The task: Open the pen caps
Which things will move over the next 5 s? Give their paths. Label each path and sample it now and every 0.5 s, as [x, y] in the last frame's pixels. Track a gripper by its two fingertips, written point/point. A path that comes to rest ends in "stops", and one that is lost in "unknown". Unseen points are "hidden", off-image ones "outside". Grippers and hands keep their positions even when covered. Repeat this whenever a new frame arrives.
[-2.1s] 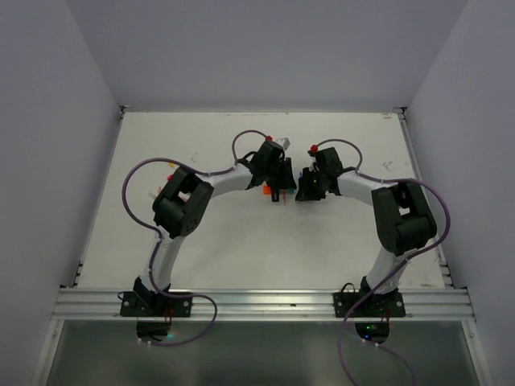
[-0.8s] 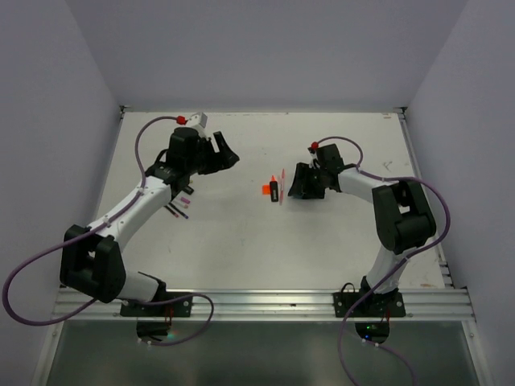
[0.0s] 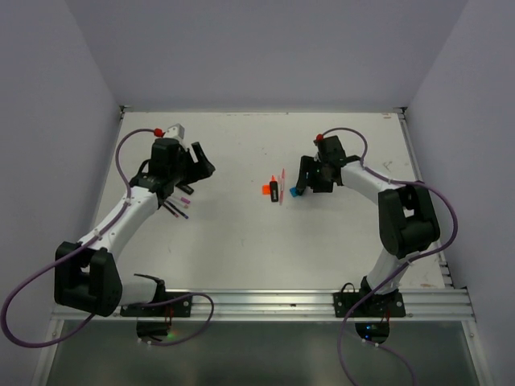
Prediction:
white pen with yellow end: hidden hidden hidden hidden [183, 175] [183, 175] [186, 176] [203, 177] [236, 174] [253, 171] [255, 172]
robot's left gripper: [193, 174]/[213, 168] [191, 178]/[211, 172] [190, 179]/[209, 173] [176, 184]/[200, 173] [169, 170]/[189, 159] [173, 172]/[186, 166] [180, 168]/[181, 168] [208, 171]/[208, 171] [245, 164]/[245, 164] [253, 165]/[253, 165] [243, 166]/[259, 163]
robot's right gripper: [297, 188]/[314, 190] [300, 185]/[312, 188] [298, 189]/[308, 190] [302, 168]/[323, 170] [312, 174]/[339, 177] [315, 183]/[342, 185] [314, 183]/[341, 185] [293, 183]/[316, 181] [257, 191]/[277, 185] [243, 186]/[258, 181] [249, 185]/[252, 184]

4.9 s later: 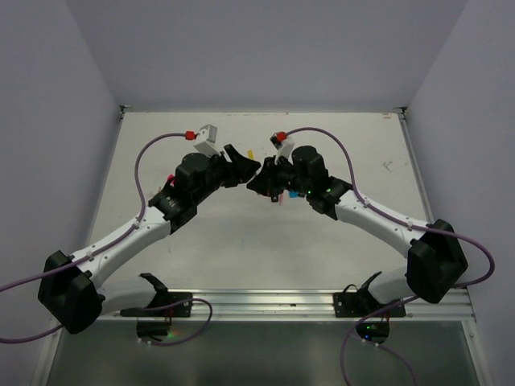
yellow pen cap: [250, 154] [256, 161] [255, 163] hidden hidden hidden hidden hidden hidden [249, 196] [248, 197]
white pen with yellow end: [254, 171] [261, 177] [259, 180] [257, 183] [257, 183] [261, 185] [275, 219] [279, 218] [282, 211] [277, 204] hidden
robot's left gripper: [245, 166]/[259, 163] [242, 164]/[258, 162] [253, 166]/[264, 166] [258, 164]/[262, 164] [259, 164]/[261, 164] [257, 163]/[259, 163] [211, 113]/[213, 112] [235, 135]/[238, 134] [248, 186]/[250, 186] [247, 191]/[253, 190] [234, 180]/[247, 178]
robot's right gripper: [249, 184]/[251, 183] [256, 191]/[259, 189] [255, 194]/[257, 193] [253, 197]/[255, 195] [253, 196]/[255, 194] [257, 198]/[260, 196] [274, 230]/[276, 228] [277, 228]/[279, 226] [280, 223]/[283, 222] [277, 215]/[280, 214] [262, 204]/[265, 204]

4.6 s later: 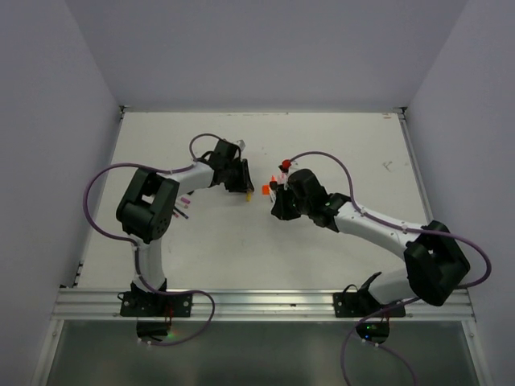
white pen with yellow end: [275, 202] hidden hidden hidden [253, 198] stops
black highlighter with pink tip: [183, 186] [183, 186] hidden hidden hidden [183, 186] [183, 186] [183, 186] [203, 182] [234, 178] [249, 178]
robot's left gripper: [247, 190]/[253, 189] [221, 169]/[239, 166] [191, 185]/[218, 179] [184, 192]/[211, 186] [178, 196]/[205, 188] [168, 189]/[189, 179] [169, 183]/[185, 176] [173, 185]/[182, 180] [193, 181]/[200, 178] [230, 168]/[237, 166] [246, 175]/[253, 173]
robot's right gripper: [273, 211]/[276, 210] [259, 204]/[263, 203] [255, 202]/[258, 202] [253, 200]/[262, 200] [254, 177]/[281, 174] [276, 196]/[303, 191] [279, 201]/[305, 195] [278, 202]/[305, 196] [271, 206]/[296, 199] [252, 202]/[273, 196] [240, 193]/[258, 188]

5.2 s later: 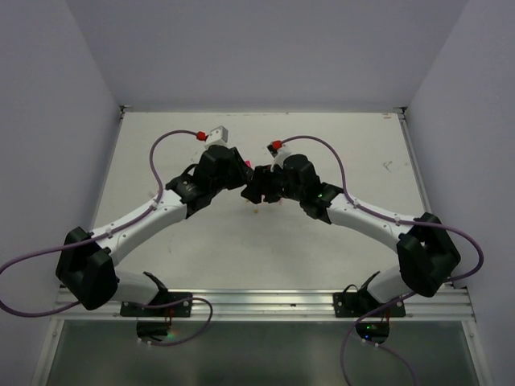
black highlighter with pink tip: [250, 179] [253, 181] [255, 185] [250, 186] [246, 183] [245, 182] [248, 185] [252, 187] [244, 164] [235, 147] [237, 172]
robot's left gripper: [246, 174]/[253, 172] [241, 175]/[258, 171] [227, 162]/[245, 159] [246, 157]/[254, 166] [251, 164]/[253, 170] [251, 165]/[252, 167] [253, 169]/[253, 171] [255, 168]/[256, 171] [255, 160]/[256, 162] [230, 118]/[232, 120] [240, 150]/[242, 152]
robot's right gripper: [242, 192]/[255, 189] [248, 190]/[251, 189] [252, 193]/[255, 192] [245, 198]/[247, 196] [242, 195]/[244, 193] [240, 194]/[242, 191] [242, 201]/[243, 198] [248, 202]/[249, 199] [251, 205]/[252, 202] [256, 236]/[257, 235] [258, 209]/[270, 185]

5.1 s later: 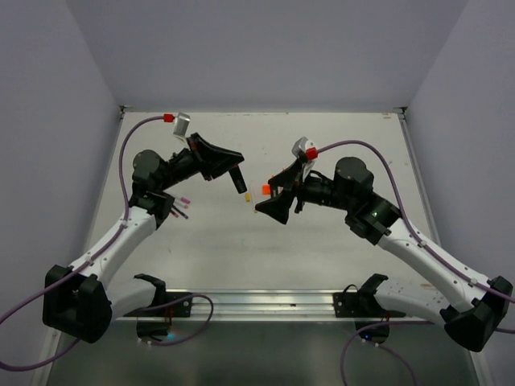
pink highlighter cap: hidden [237, 171] hidden hidden hidden [252, 178] [253, 179] [250, 191] [246, 182] [242, 169] [239, 163]
black highlighter with pink tip: [237, 178] [241, 184] [241, 182] [245, 182] [251, 183] [259, 189] [262, 191] [261, 201] [257, 192] [253, 180] [251, 174]
robot's left gripper: [242, 155]/[243, 157] [247, 163]/[248, 166] [249, 163]/[250, 166] [252, 163]/[253, 165] [257, 165]/[257, 167] [261, 164]/[261, 166] [258, 162]/[258, 164] [229, 130]/[232, 143] [242, 152]/[245, 165] [251, 157]/[253, 168] [252, 159]/[253, 167]
robot's right gripper: [256, 205]/[268, 181] [238, 201]/[246, 179] [230, 197]/[233, 182] [233, 192]/[233, 189] [239, 196]/[240, 192] [244, 198]/[244, 194] [248, 198]/[249, 195] [253, 226]/[253, 224] [244, 197]/[244, 195] [239, 188]/[239, 186] [237, 184]/[237, 182]

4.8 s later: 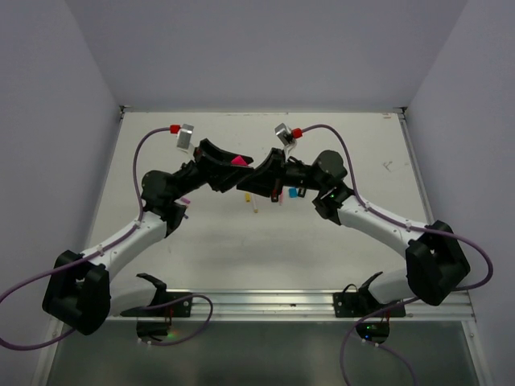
pink highlighter cap: [240, 163] [239, 162] [239, 162] [240, 164] hidden hidden hidden hidden hidden hidden [271, 220]
black highlighter with pink tip: [251, 175] [250, 174] [250, 175] [251, 176] [253, 178] [257, 190] [274, 199] [289, 202] [291, 207] [289, 212] [286, 216]
robot's left gripper: [252, 159]/[254, 167] [252, 159]/[253, 164] [252, 159]/[253, 163] [252, 159]/[253, 161] [253, 161]/[254, 163] [235, 132]/[237, 134] [247, 139]/[249, 140] [255, 188]/[258, 187] [265, 202]/[268, 202] [269, 219]/[273, 219] [262, 219]/[275, 218]
robot's right gripper: [237, 184]/[237, 182] [236, 184]/[237, 181] [237, 184]/[237, 182] [237, 185]/[237, 183] [240, 189]/[241, 186] [246, 203]/[247, 200] [263, 206]/[264, 204] [282, 207]/[285, 206] [282, 215]/[285, 215] [282, 224]/[285, 223] [275, 222]/[279, 223]

